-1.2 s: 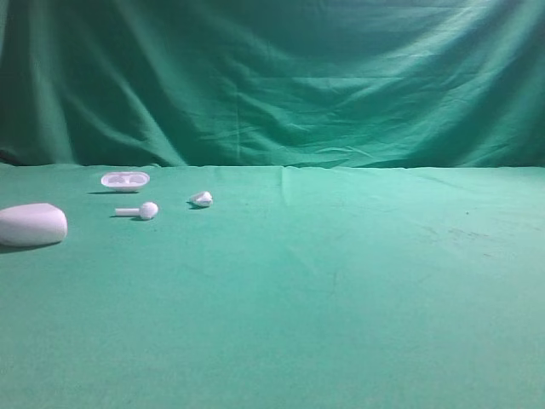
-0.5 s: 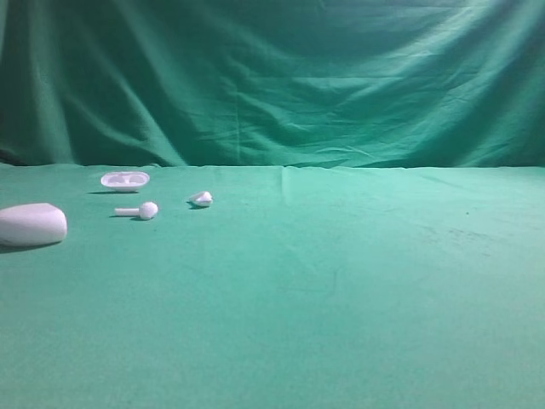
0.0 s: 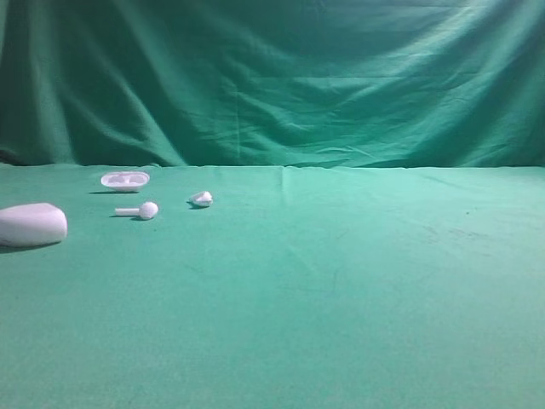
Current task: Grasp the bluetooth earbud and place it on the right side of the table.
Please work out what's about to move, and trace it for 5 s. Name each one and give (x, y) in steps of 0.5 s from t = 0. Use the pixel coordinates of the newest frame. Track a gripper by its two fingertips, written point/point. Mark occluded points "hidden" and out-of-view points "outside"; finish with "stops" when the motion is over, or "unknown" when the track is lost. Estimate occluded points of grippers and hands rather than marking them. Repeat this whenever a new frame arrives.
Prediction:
white bluetooth earbud: (201, 199) (201, 199) (201, 199) (201, 199) (201, 199) (201, 199) (204, 199) (239, 119) (362, 26) (518, 72) (543, 197)
black robot gripper: outside outside outside (243, 148)/(254, 149) (219, 172)/(239, 171) (195, 195)/(224, 192) (194, 203)/(215, 201) (231, 123)/(247, 122) (264, 44)/(280, 43) outside (518, 196)/(543, 195)

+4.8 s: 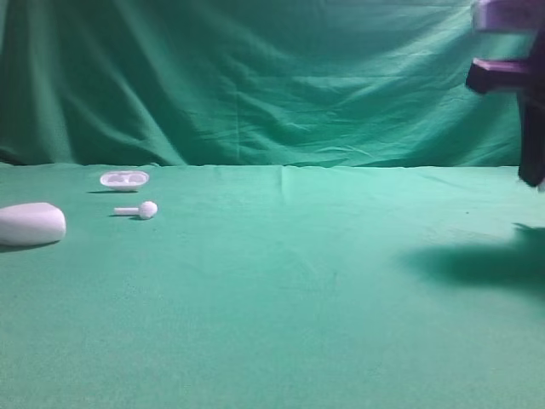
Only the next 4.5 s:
white bluetooth earbud: (542, 185) (543, 215) hidden hidden hidden hidden hidden hidden hidden hidden
black robot gripper: (530, 185)/(543, 184) (500, 214)/(543, 212) (490, 179)/(543, 177) outside outside outside outside outside outside outside

